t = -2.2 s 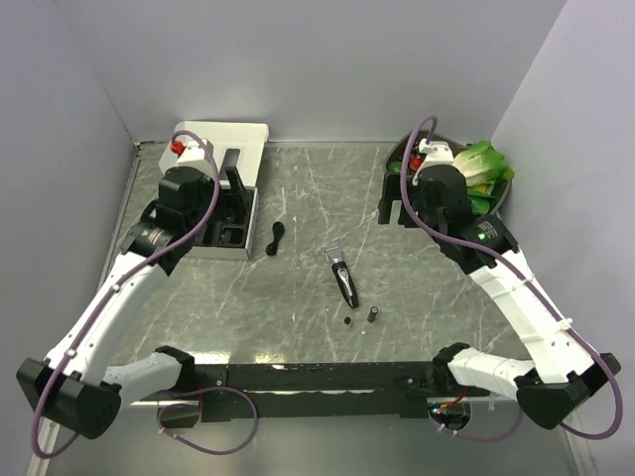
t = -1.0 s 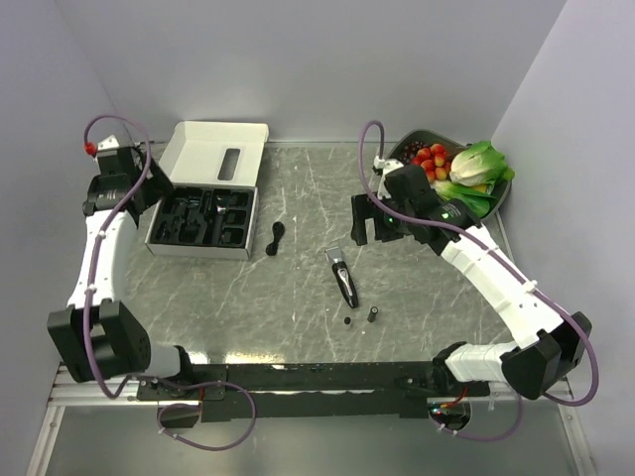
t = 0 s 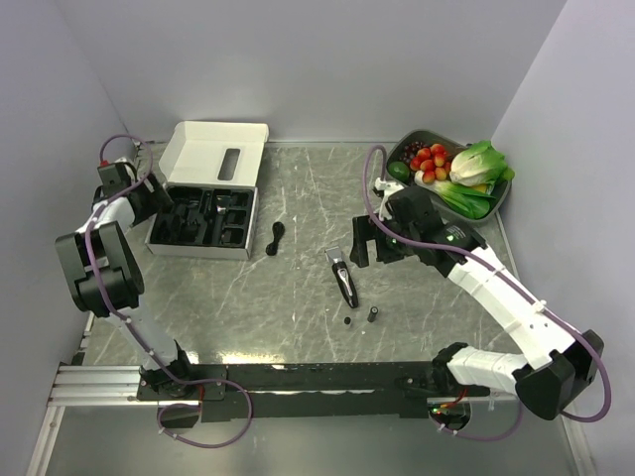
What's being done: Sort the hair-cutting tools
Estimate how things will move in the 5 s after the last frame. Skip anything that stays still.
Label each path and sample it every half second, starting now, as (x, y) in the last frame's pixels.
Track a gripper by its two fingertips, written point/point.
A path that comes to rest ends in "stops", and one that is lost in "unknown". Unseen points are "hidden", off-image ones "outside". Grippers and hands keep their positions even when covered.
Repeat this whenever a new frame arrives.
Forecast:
open white box with black tray: (207, 190) (207, 190) (216, 187) (238, 195) (245, 208) stops
bundled black cable: (275, 238) (275, 238) (275, 238) (301, 237) (317, 238) stops
black and silver hair clipper: (342, 278) (342, 278) (342, 278) (342, 278) (342, 278) (342, 278) (343, 278) (346, 277) (328, 244) (306, 213) (278, 229)
robot's left gripper: (147, 217)/(170, 202) (152, 220)/(171, 209) (168, 217)/(178, 212) (194, 227)/(201, 224) (205, 248)/(215, 243) (188, 251)/(217, 236) (184, 236)/(214, 221) (183, 237)/(214, 222) (181, 238)/(212, 224) stops
robot's right gripper: (352, 257)/(383, 249) (353, 258)/(384, 251) (351, 263)/(381, 256) (350, 264)/(380, 257) (349, 278)/(379, 272) (338, 280)/(367, 271) (333, 282)/(356, 273) (339, 280)/(353, 273) (341, 268)/(353, 262) (293, 208)/(306, 203) (264, 229)/(276, 223)

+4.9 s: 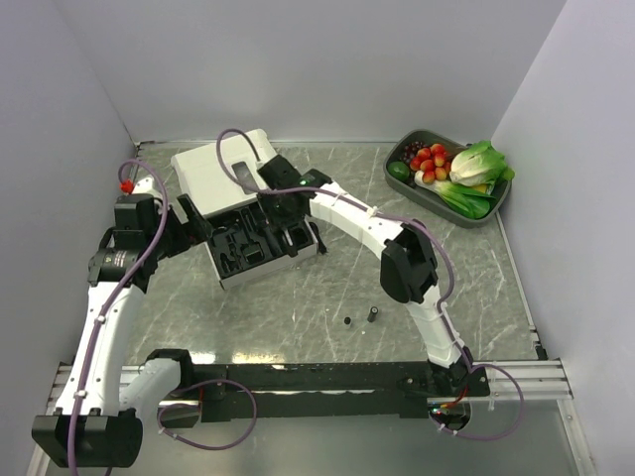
black cylindrical battery: (373, 314) (373, 314) (373, 314) (373, 314) (373, 314) (373, 314) (373, 314) (373, 314) (373, 314) (362, 297) (329, 263)
robot's left gripper: (179, 241)/(211, 227) (179, 244)/(210, 230) (180, 245)/(211, 231) (181, 247)/(212, 233) (182, 250)/(213, 236) (183, 252)/(214, 238) (190, 246)/(220, 232) (192, 244)/(221, 231) (192, 244)/(221, 231) (198, 239)/(227, 227) (224, 229)/(247, 225)
robot's right gripper: (273, 230)/(285, 224) (260, 224)/(273, 218) (264, 227)/(276, 222) (265, 233)/(277, 228) (260, 230)/(281, 221) (296, 229)/(320, 220) (357, 289)/(382, 284) (368, 308)/(388, 306) (371, 310)/(380, 309) (367, 287)/(373, 287) (331, 260)/(337, 259)

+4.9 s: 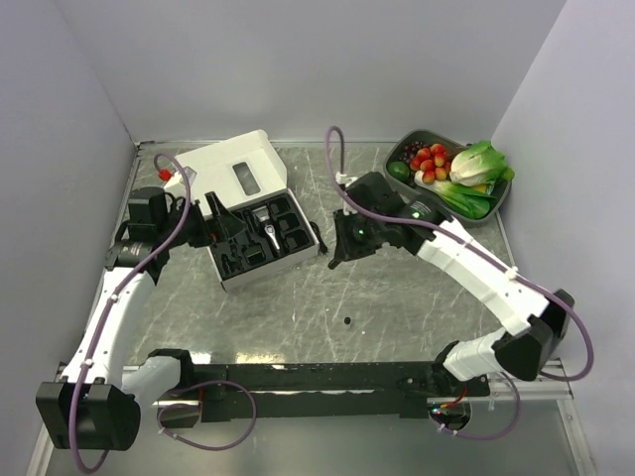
black cylindrical battery: (335, 262) (293, 267) (276, 265) (271, 267) (266, 276) (265, 279) (268, 269) hidden hidden (252, 228) (252, 229)
robot's left gripper: (221, 230)/(246, 225) (252, 233)/(261, 241) (264, 252)/(264, 265) (268, 261)/(265, 273) (271, 265)/(268, 274) (271, 272)/(271, 274) (274, 261)/(274, 264) (268, 218)/(272, 216) (254, 209)/(258, 206) (253, 219)/(257, 216) (249, 222)/(254, 220)
robot's right gripper: (338, 256)/(343, 255) (299, 258)/(303, 255) (283, 252)/(286, 250) (278, 253)/(281, 252) (273, 261)/(275, 259) (272, 264)/(274, 262) (271, 259)/(282, 251) (330, 246)/(351, 240) (341, 266)/(362, 261) stops

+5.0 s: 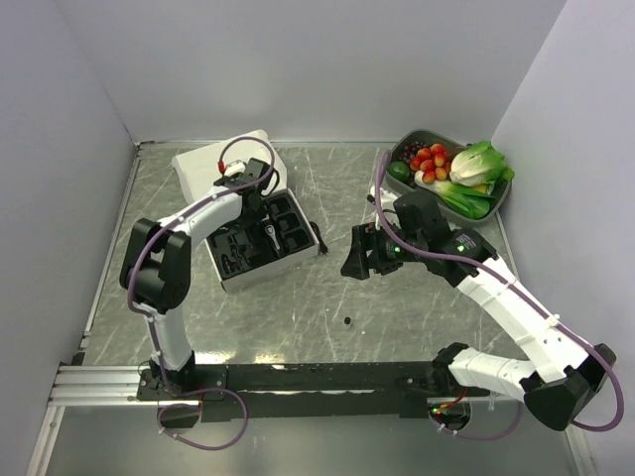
robot's left gripper: (249, 223)/(254, 220) (250, 223)/(254, 221) (248, 220)/(252, 218) (243, 221)/(255, 216) (247, 215)/(248, 215) (249, 210)/(249, 210) (248, 222)/(248, 222) (248, 219)/(250, 218) (241, 210)/(258, 202) (253, 233)/(280, 227) (252, 244)/(278, 243)
robot's right gripper: (342, 271)/(363, 264) (342, 272)/(363, 265) (341, 272)/(362, 265) (341, 271)/(362, 264) (341, 272)/(362, 265) (341, 272)/(362, 265) (341, 275)/(362, 268) (341, 275)/(362, 268) (346, 292)/(367, 284) (347, 314)/(369, 306) (344, 317)/(361, 312)

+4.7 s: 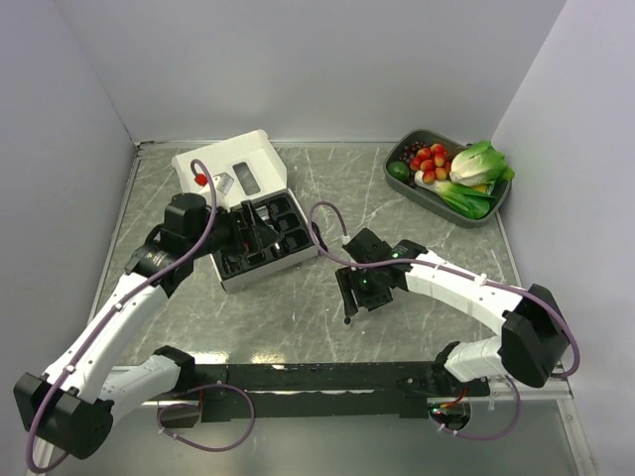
small clear bottle with black cap: (347, 322) (347, 322) (347, 322) (347, 322) (343, 315) (327, 286) (306, 297) (295, 286) (289, 279) (287, 277) (290, 255)
robot's left gripper: (253, 238)/(279, 235) (252, 244)/(278, 243) (251, 244)/(277, 243) (250, 243)/(276, 243) (251, 244)/(277, 243) (273, 253)/(288, 263) (284, 268)/(284, 283) (288, 271)/(286, 282) (290, 272)/(288, 281) (289, 279)/(288, 280) (291, 273)/(291, 273)
robot's right gripper: (347, 314)/(368, 308) (341, 316)/(357, 311) (342, 318)/(354, 314) (345, 320)/(351, 318) (343, 312)/(347, 310) (330, 282)/(333, 280) (313, 288)/(314, 286) (298, 277)/(299, 276) (293, 271)/(295, 269) (292, 271)/(293, 270) (301, 273)/(310, 266)

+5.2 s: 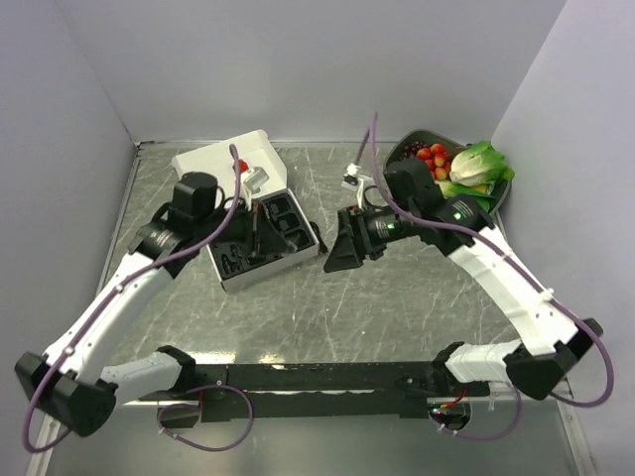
small clear bottle with black cap: (291, 247) (264, 244) (238, 257) (231, 266) stops
robot's left gripper: (292, 247)/(292, 248) (255, 237)/(256, 237) (232, 255)/(232, 255) (226, 264)/(227, 264) (228, 265)/(229, 264) (227, 264)/(228, 263) (223, 265)/(230, 262) (219, 267)/(232, 261) (227, 256)/(229, 256) stops
robot's right gripper: (324, 268)/(337, 261) (339, 288)/(355, 281) (343, 293)/(358, 285) stops

